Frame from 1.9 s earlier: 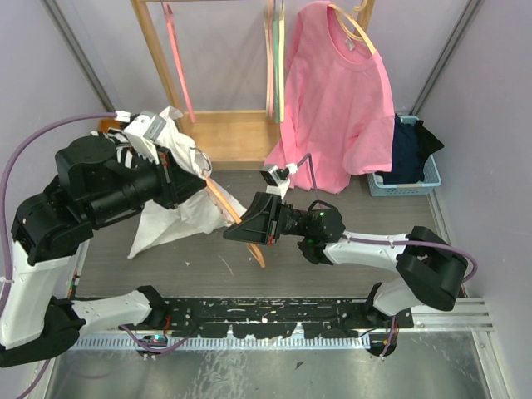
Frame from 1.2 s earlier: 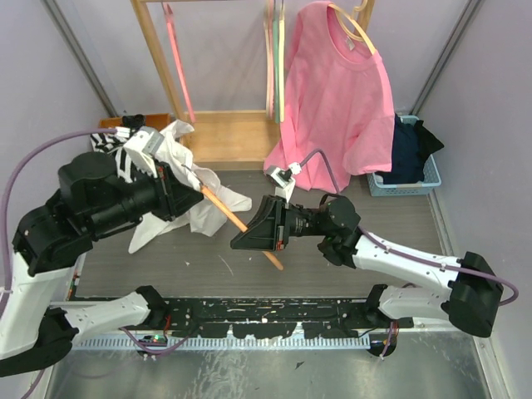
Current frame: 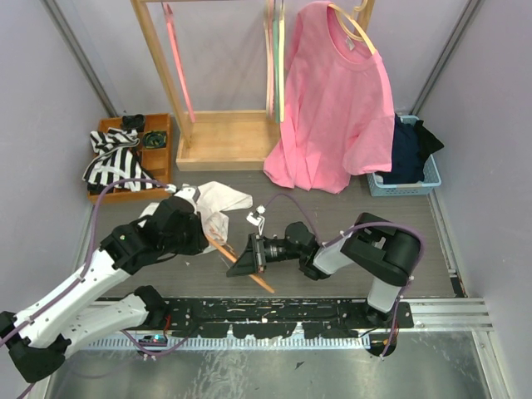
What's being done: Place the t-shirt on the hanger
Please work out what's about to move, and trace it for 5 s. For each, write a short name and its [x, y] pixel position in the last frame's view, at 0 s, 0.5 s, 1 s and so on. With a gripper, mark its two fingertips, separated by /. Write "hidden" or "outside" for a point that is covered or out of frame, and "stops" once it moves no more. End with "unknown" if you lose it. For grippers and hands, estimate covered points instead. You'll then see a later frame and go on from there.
white t-shirt: [197, 218] [194, 214] [192, 213] [191, 213] [191, 214] [190, 216] [189, 217] stops
orange hanger: [218, 248] [223, 246] [227, 245] [230, 243] [230, 238] [229, 235] [230, 235] [232, 240] stops
robot's left gripper: [206, 243]/[208, 243] [211, 241]/[213, 241] [212, 241]/[214, 241] [212, 239]/[214, 239] [212, 235]/[214, 236] [203, 217]/[206, 217] [181, 204]/[193, 205] [173, 204]/[200, 210] [188, 212]/[200, 216] [199, 209]/[199, 209] [216, 194]/[216, 194]
robot's right gripper: [227, 273]/[227, 273] [227, 272]/[236, 268] [232, 259]/[244, 250] [231, 251]/[242, 241] [233, 238]/[235, 236] [232, 238]/[234, 235] [233, 239]/[235, 236] [236, 247]/[237, 243] [236, 247]/[237, 244] stops

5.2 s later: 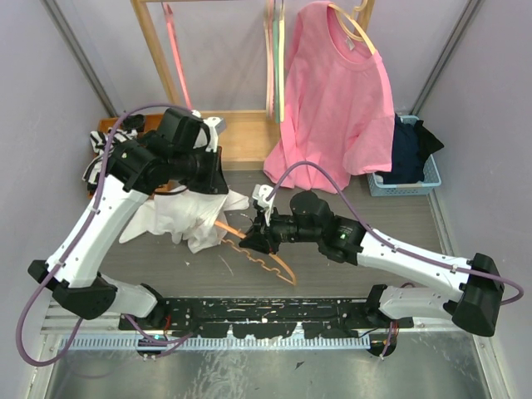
white t-shirt: [185, 215] [193, 216] [197, 218] [196, 219] [195, 216] [195, 215] [195, 217] [195, 220] [195, 222] stops
orange hanger: [236, 239] [239, 234] [245, 239] [246, 241] [240, 241] [231, 242] [225, 246] [224, 250] [222, 250] [217, 247] [212, 245]
robot's left gripper: [227, 191]/[227, 191] [254, 199]/[254, 199] [261, 203]/[265, 205] [247, 188]/[260, 193] [199, 194]/[213, 201] [210, 212]/[224, 219] [215, 218]/[228, 224] [222, 225]/[232, 230] [225, 227]/[228, 228] [217, 223]/[219, 223] [207, 220]/[208, 220]
robot's right gripper: [240, 244]/[241, 240] [240, 238]/[242, 234] [247, 239]/[249, 235] [251, 244]/[252, 241] [242, 242]/[244, 239] [227, 239]/[229, 236] [222, 244]/[223, 241] [221, 247]/[223, 245] [221, 245]/[222, 244] [218, 242]/[223, 237] [257, 201]/[268, 198]

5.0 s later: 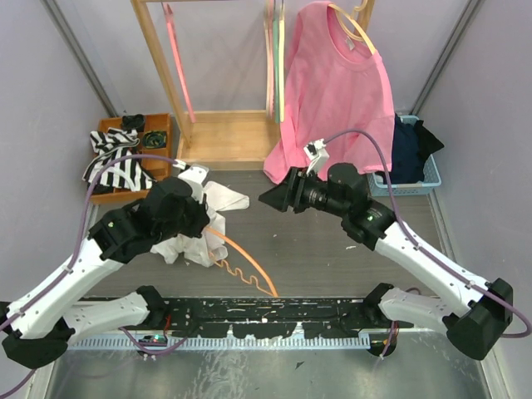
white t-shirt: [194, 224] [193, 220] [193, 220] [193, 219] [198, 216] [204, 212] [210, 213] [214, 223] stops
orange hanger: [212, 244] [207, 236] [206, 238] [206, 234] [203, 223] [199, 212] [200, 204] [210, 206] [212, 205] [211, 201] [210, 199]
robot's left gripper: [206, 218]/[208, 219] [200, 207]/[202, 208] [199, 208]/[201, 208] [199, 204]/[200, 205] [196, 187]/[198, 188] [191, 161]/[192, 161] [195, 169]/[196, 169] [202, 171]/[203, 171] [202, 170]/[203, 170] [202, 165]/[203, 165] [199, 167]/[199, 167]
robot's right gripper: [259, 199]/[271, 197] [243, 242]/[255, 243] [220, 239]/[231, 239] [219, 242]/[222, 242] [228, 233]/[229, 233] [237, 230]/[238, 230] [230, 243]/[231, 243] [237, 254]/[238, 254] [232, 257]/[232, 257] [232, 256]/[233, 255] [235, 252]/[236, 252]

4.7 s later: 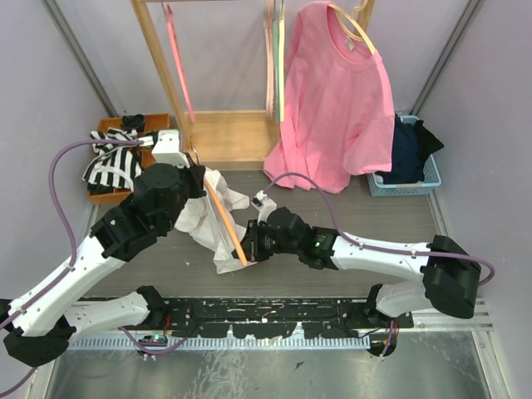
white t-shirt: [210, 220] [213, 222] [213, 225] [212, 229] [212, 233] [214, 230] [216, 226] [222, 215] [210, 221] [213, 233] [220, 242]
orange hanger: [209, 198] [211, 199] [214, 203] [217, 207] [219, 210] [222, 200] [224, 189] [205, 167] [207, 173] [212, 184] [220, 198]
robot's left gripper: [201, 166]/[202, 166] [200, 166]/[201, 166] [206, 166]/[206, 166] [208, 173]/[208, 173] [210, 177]/[211, 177] [220, 177]/[220, 177] [213, 163]/[214, 163] [188, 132]/[188, 132] [184, 127]/[184, 127] [191, 143]/[191, 143] [203, 164]/[203, 164]
robot's right gripper: [233, 255]/[234, 255] [236, 251]/[236, 251] [242, 256]/[242, 256] [257, 254]/[258, 254] [266, 247]/[267, 247] [273, 243]/[273, 243] [272, 224]/[272, 224] [263, 187]/[264, 187] [250, 210]/[251, 210] [248, 218]/[249, 218] [260, 240]/[260, 239]

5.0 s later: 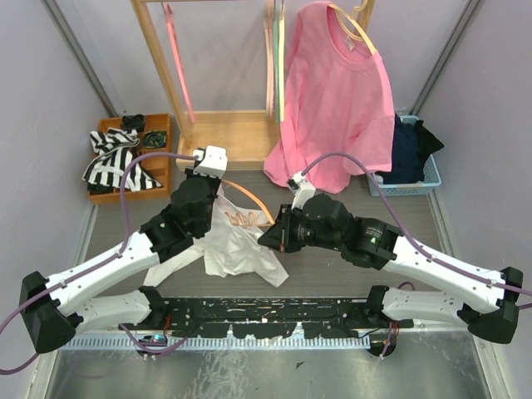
white t-shirt: [221, 243] [220, 242] [220, 242] [225, 246] [230, 251] [236, 254] [239, 256] [238, 257] [235, 258] [234, 257] [235, 252]
orange hanger: [221, 199] [223, 198] [223, 199] [232, 206] [242, 214] [250, 220] [251, 219] [250, 222] [246, 226] [245, 226] [244, 219]
robot's left gripper: [203, 164]/[203, 164] [203, 161]/[203, 161] [203, 163]/[203, 163] [208, 176]/[208, 176] [218, 184]/[218, 184] [235, 199]/[235, 199] [238, 211]/[238, 211] [234, 214]/[234, 214] [231, 217]/[231, 217] [230, 217]/[230, 217] [221, 216]/[221, 216]
robot's right gripper: [260, 241]/[261, 241] [258, 246]/[259, 246] [262, 240]/[263, 240] [280, 234]/[281, 234] [294, 233]/[295, 233] [303, 252]/[310, 252] [287, 238]/[307, 234] [277, 217]/[297, 206] [276, 233]/[290, 209] [259, 225]/[270, 202] [253, 188]/[268, 168]

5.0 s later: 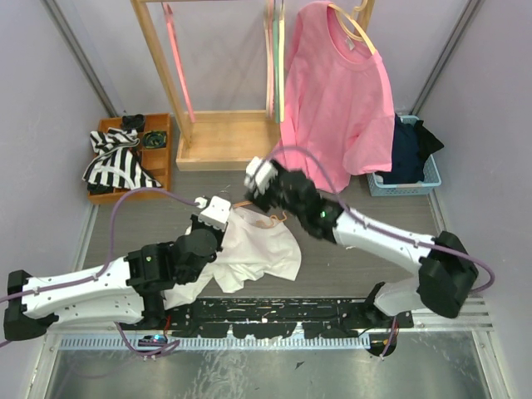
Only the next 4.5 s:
white t-shirt: [235, 252] [235, 251] [234, 250] [234, 250] [234, 250] [234, 250] [234, 250] [234, 250] [228, 248] [211, 241]
bunch of pastel hangers: [275, 60] [269, 59] [266, 59] [271, 60] [266, 59] [263, 58] [266, 59] stops
robot's left gripper: [221, 216]/[221, 216] [209, 221]/[211, 222] [202, 224]/[203, 224] [200, 224]/[201, 224] stops
robot's right gripper: [254, 193]/[269, 172] [246, 200]/[256, 186] [243, 208]/[251, 195] [239, 203]/[245, 193] [236, 203]/[241, 193] [235, 203]/[240, 193] [231, 200]/[236, 190] [234, 205]/[239, 194] [234, 208]/[239, 198] [235, 207]/[235, 206]

